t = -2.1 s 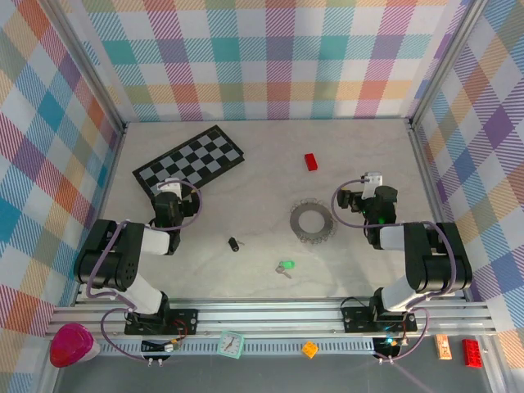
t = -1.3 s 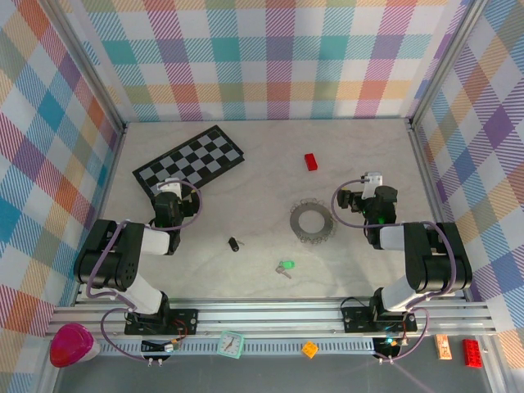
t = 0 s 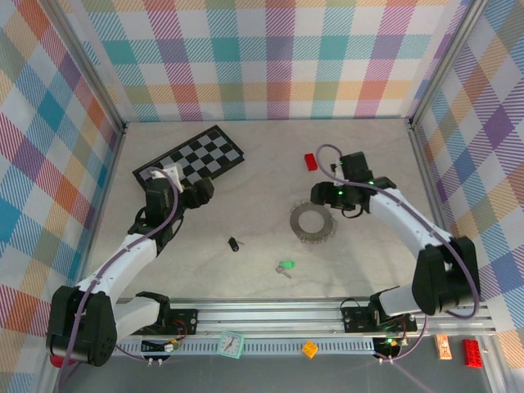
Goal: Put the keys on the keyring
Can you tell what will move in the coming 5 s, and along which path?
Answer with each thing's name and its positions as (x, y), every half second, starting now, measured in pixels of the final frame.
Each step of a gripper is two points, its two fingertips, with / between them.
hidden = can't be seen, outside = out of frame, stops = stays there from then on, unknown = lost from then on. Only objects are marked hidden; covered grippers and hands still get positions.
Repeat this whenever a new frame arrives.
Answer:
robot's left gripper: (185, 187)/(208, 181) (228, 203)/(250, 206) (246, 204)/(266, 206) (237, 204)/(258, 203) (218, 205)/(240, 201) (215, 207)/(238, 201) (213, 206)/(235, 200) (210, 207)/(233, 201) (209, 208)/(232, 202) stops
robot's right gripper: (314, 197)/(331, 201) (296, 214)/(309, 214) (296, 231)/(304, 231) (297, 230)/(303, 230) (296, 233)/(302, 232) (296, 234)/(301, 233) (295, 236)/(302, 235) (296, 236)/(300, 236) (298, 234)/(298, 234) (296, 232)/(301, 232) (292, 235)/(300, 238)

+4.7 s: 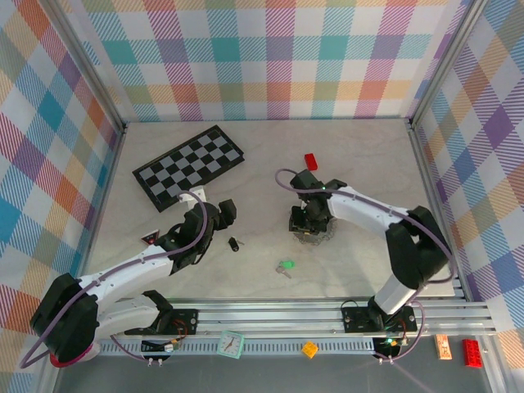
metal disc with keyrings: (312, 222) (312, 222) (312, 222) (311, 222) (310, 224) (310, 226) (310, 226) (307, 225) (297, 220) (288, 215) (282, 213)
robot's left gripper: (205, 209)/(228, 202) (205, 209)/(228, 203) (204, 210)/(227, 203) (204, 210)/(227, 203) (203, 209)/(226, 202) (201, 210)/(224, 203) (200, 210)/(223, 202) (200, 207)/(224, 202) (207, 164)/(233, 167) (225, 157)/(242, 166) (243, 179)/(254, 192)
robot's right gripper: (294, 230)/(302, 232) (293, 236)/(301, 240) (293, 236)/(299, 240) (296, 236)/(297, 237) (296, 233)/(296, 233) (294, 239)/(294, 239) (293, 240)/(293, 240) (297, 225)/(297, 225) (295, 191)/(295, 191) (280, 184)/(280, 184) (289, 198)/(289, 198)

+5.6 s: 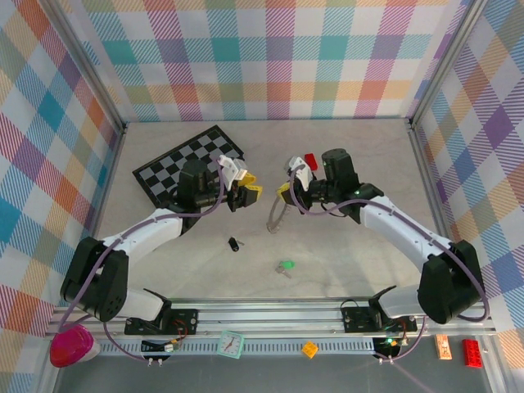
metal disc with keyrings: (278, 213) (269, 216) (265, 214) (266, 217) (267, 223) (268, 228) (268, 231) (266, 230) (262, 234) (264, 235) (266, 234)
robot's left gripper: (256, 180)/(261, 189) (260, 194)/(263, 203) (265, 201)/(266, 210) (265, 203)/(266, 212) (264, 206)/(265, 211) (263, 210)/(263, 210) (263, 217)/(263, 217) (260, 214)/(263, 224) (256, 217)/(259, 224) (260, 220)/(261, 224) (261, 219)/(262, 223)
robot's right gripper: (278, 193)/(278, 193) (271, 196)/(271, 196) (266, 202)/(266, 202) (265, 205)/(265, 205) (264, 207)/(264, 207) (264, 209)/(264, 208) (266, 218)/(266, 215) (266, 219)/(266, 219) (264, 220)/(264, 220) stops

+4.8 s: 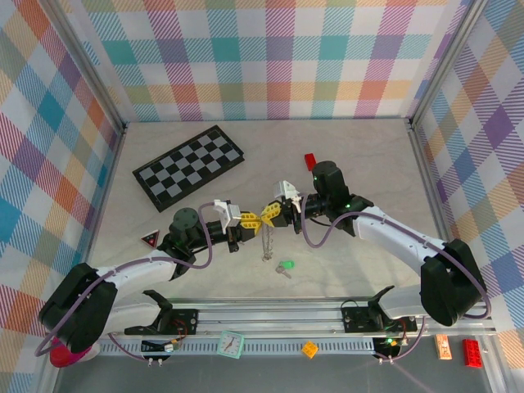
metal disc with keyrings: (267, 235) (265, 233) (263, 231) (262, 232) (262, 238) (262, 243) (260, 244) (266, 244) (261, 245) stops
robot's left gripper: (261, 220)/(262, 223) (261, 219)/(262, 223) (262, 223)/(262, 223) (261, 221)/(261, 221) (260, 227)/(260, 227) (261, 230)/(261, 230) (255, 228)/(257, 235) (253, 226)/(256, 234) (258, 228)/(259, 233) stops
robot's right gripper: (262, 219)/(262, 219) (262, 219)/(262, 219) (263, 222)/(262, 221) (266, 230)/(266, 221) (267, 232)/(267, 223) (263, 230)/(263, 227) (264, 233)/(264, 233) (262, 230)/(262, 230) (260, 228)/(260, 228) (260, 230)/(260, 230) (265, 237)/(265, 228)

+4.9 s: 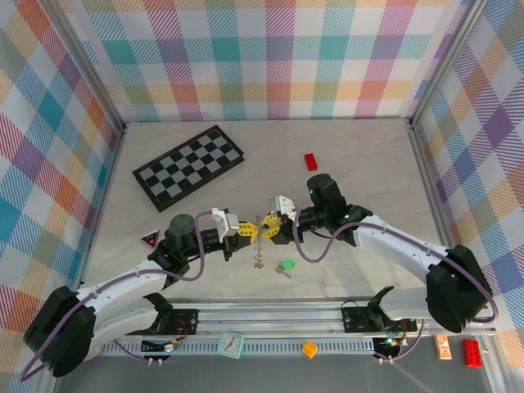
robot's right gripper: (263, 236)/(262, 228) (264, 237)/(263, 230) (265, 239)/(265, 234) (264, 239)/(264, 239) (264, 239)/(264, 239) (272, 229)/(277, 223) (284, 254)/(291, 254) (281, 266)/(287, 266) (279, 264)/(283, 264) stops

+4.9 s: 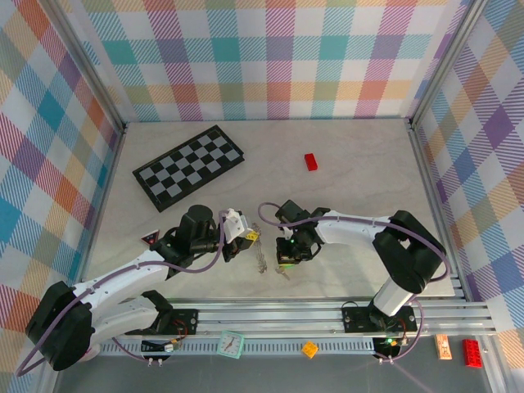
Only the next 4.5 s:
key with green tag: (285, 269) (280, 249) (277, 243) (273, 240) (269, 238) (266, 236) (266, 237) (267, 239) (273, 241) (273, 246)
robot's right gripper: (281, 263)/(281, 263) (279, 245)/(279, 245) (275, 238)/(275, 238) (266, 235)/(267, 235) (264, 235)/(264, 235) (263, 235)/(263, 235) (265, 233)/(265, 233) (264, 237)/(272, 231) (269, 238)/(274, 228) (270, 247)/(272, 238)

